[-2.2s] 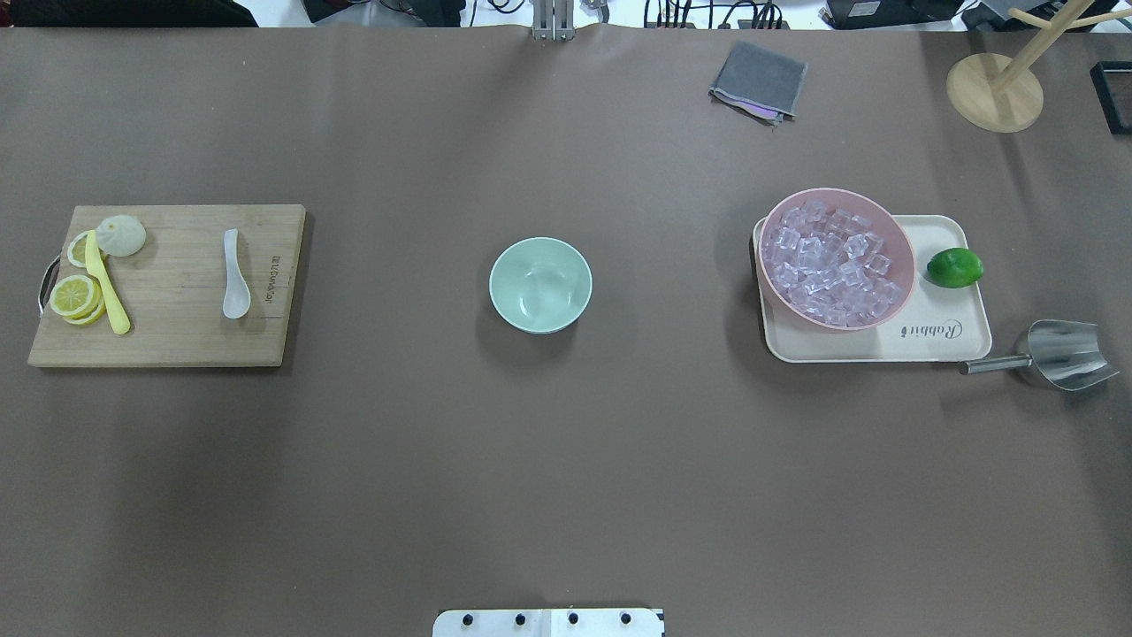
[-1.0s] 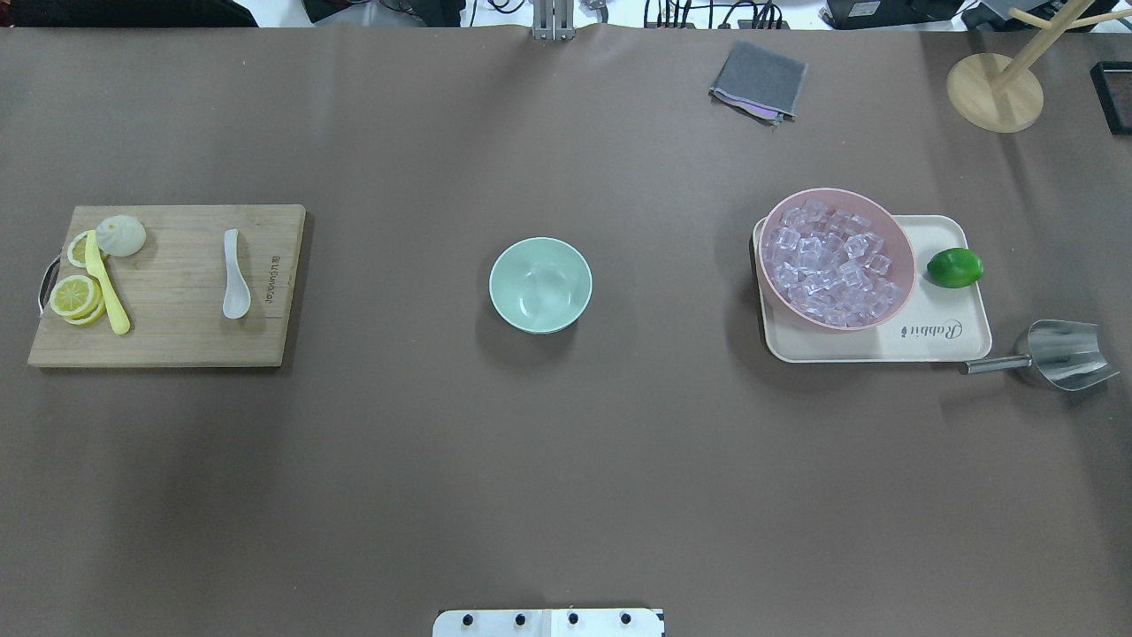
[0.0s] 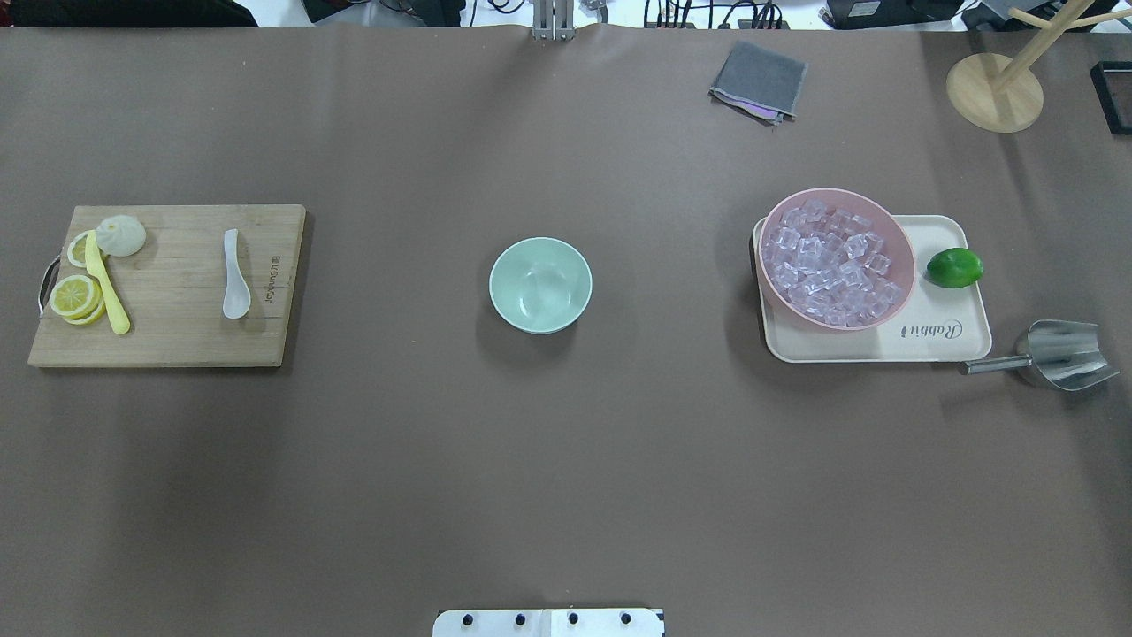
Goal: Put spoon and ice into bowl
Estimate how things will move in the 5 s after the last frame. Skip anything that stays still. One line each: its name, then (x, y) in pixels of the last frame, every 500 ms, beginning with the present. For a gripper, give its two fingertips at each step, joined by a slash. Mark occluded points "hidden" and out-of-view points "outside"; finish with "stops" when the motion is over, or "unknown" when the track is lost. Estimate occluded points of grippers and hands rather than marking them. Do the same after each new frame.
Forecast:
robot's left gripper: outside outside outside outside outside outside (64, 226)/(130, 218) (162, 252)/(220, 242) (199, 265)/(255, 257) (213, 269)/(254, 263) (230, 268)/(242, 267)
robot's right gripper: outside outside outside outside outside outside outside (1072, 207)/(1130, 200) (1053, 208)/(1112, 200) stops

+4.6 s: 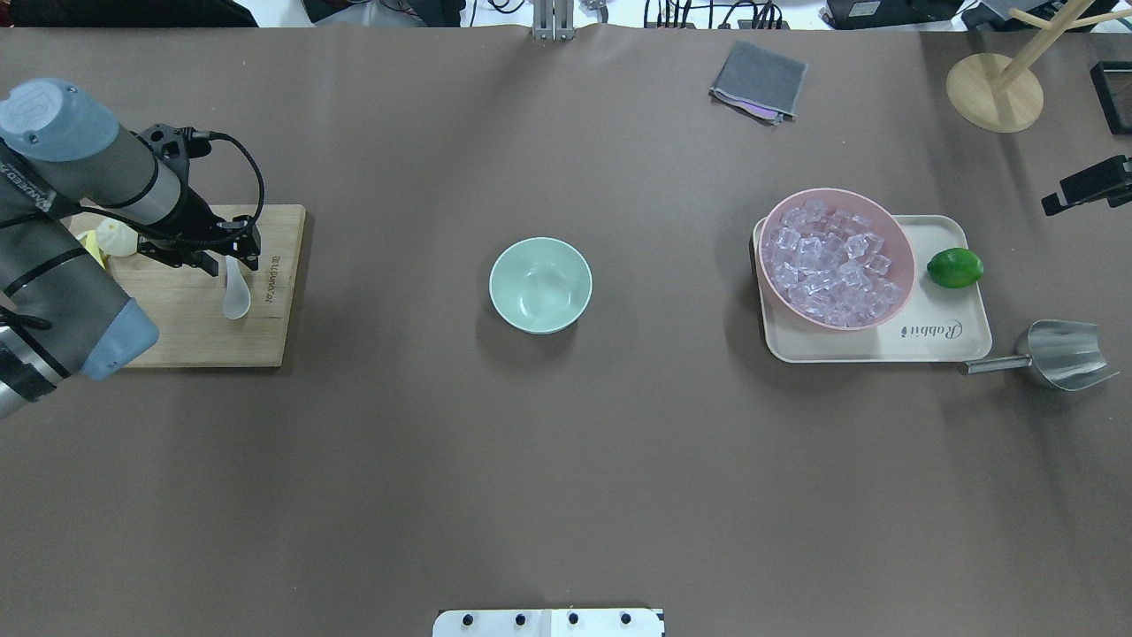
white ceramic spoon: (235, 278) (238, 278) (343, 265) (467, 278) (529, 283) (536, 281) stops
robot's left gripper: (214, 269)/(254, 264) (231, 268)/(243, 266) (307, 234)/(319, 232) (464, 262)/(476, 260) (518, 265)/(530, 263) (527, 249)/(539, 247) (509, 238)/(544, 233) (483, 226)/(545, 216) stops
robot's right gripper: (1048, 208)/(1107, 199) (1047, 207)/(1106, 199) (1011, 194)/(1071, 188) (956, 207)/(1016, 199) (903, 217)/(962, 207) (877, 227)/(936, 217) (863, 239)/(921, 228) (844, 261)/(898, 253) (843, 276)/(880, 271) (844, 281)/(873, 278) (844, 283)/(874, 279)

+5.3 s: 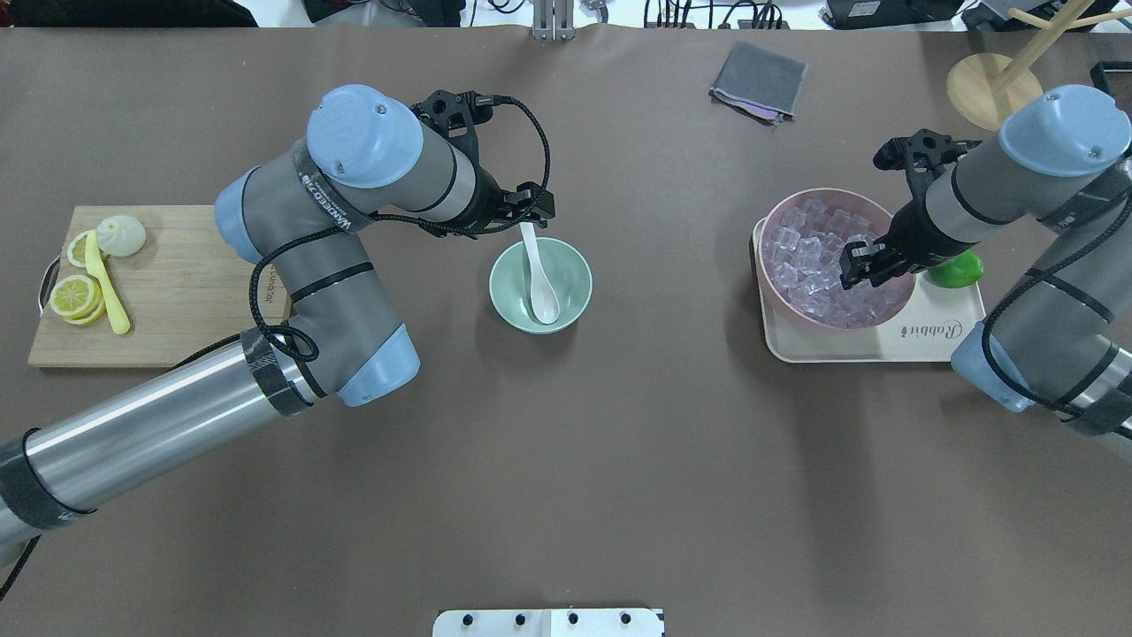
clear ice cube: (849, 278) (849, 278) hidden hidden hidden hidden (527, 308) stops
robot's left gripper: (477, 230)/(539, 220) (476, 230)/(538, 220) (473, 230)/(534, 221) (431, 226)/(492, 216) (343, 210)/(404, 201) (312, 209)/(372, 204) (316, 212)/(377, 206) (276, 208)/(336, 205) (118, 214)/(178, 220) outside/(4, 244) outside
robot's right gripper: (845, 283)/(872, 280) (846, 284)/(866, 282) (833, 274)/(848, 272) (787, 235)/(802, 234) (679, 240)/(695, 242) (554, 269)/(571, 271) (518, 278)/(560, 285) (627, 233)/(693, 239) (837, 197)/(901, 189) (1042, 207)/(1103, 190) outside

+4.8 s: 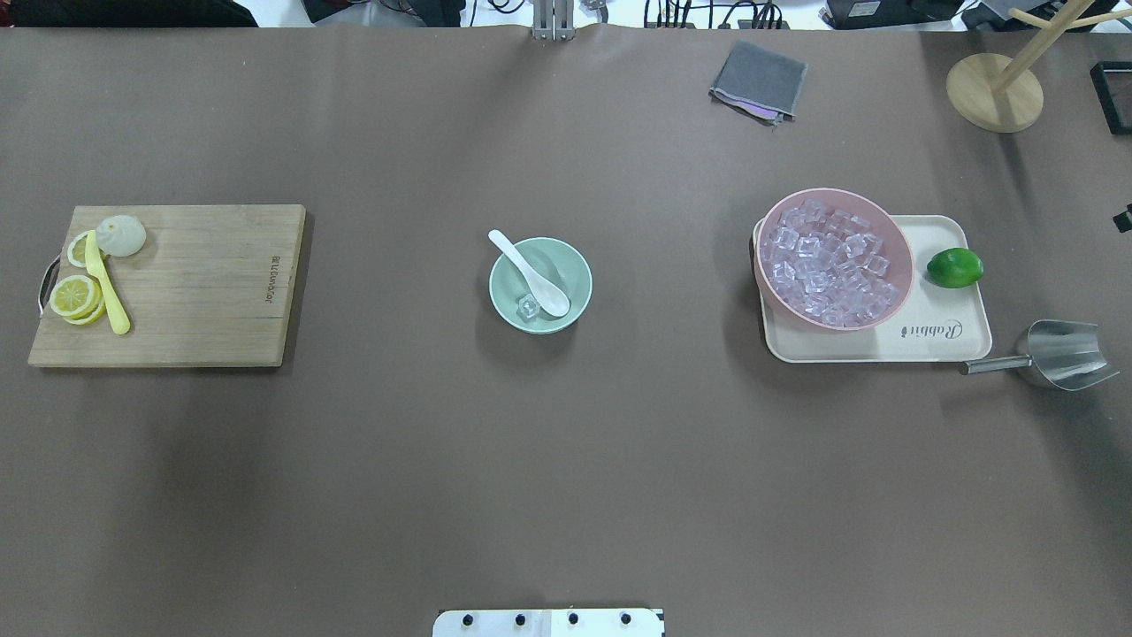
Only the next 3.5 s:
robot's right gripper: (1120, 224)/outside outside outside outside outside outside stops

